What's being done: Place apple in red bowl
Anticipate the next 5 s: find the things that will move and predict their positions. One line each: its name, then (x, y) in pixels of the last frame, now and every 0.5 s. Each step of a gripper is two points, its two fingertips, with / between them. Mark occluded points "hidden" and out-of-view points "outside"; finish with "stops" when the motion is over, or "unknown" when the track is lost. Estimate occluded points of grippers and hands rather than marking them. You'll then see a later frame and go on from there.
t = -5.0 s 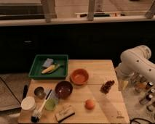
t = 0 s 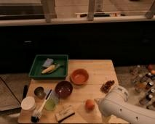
red-orange apple: (90, 104) (90, 104) (91, 104) (91, 104) (92, 104) (93, 103) (93, 103) (94, 103) (94, 103) stops
robot's right gripper: (105, 120)/(96, 100) (102, 121)/(93, 101) (100, 122)/(90, 103) (99, 123)/(89, 104) (98, 123)/(88, 105) outside/(88, 106) outside/(87, 107) outside/(86, 108) outside/(84, 108) stops

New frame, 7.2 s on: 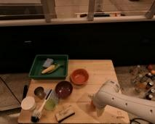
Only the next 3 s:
robot's right gripper: (99, 114)/(90, 96) (103, 112)/(94, 95) (107, 114)/(98, 95) (111, 114)/(103, 95) (108, 111)/(101, 94) (104, 110)/(96, 93) (100, 108)/(95, 97)

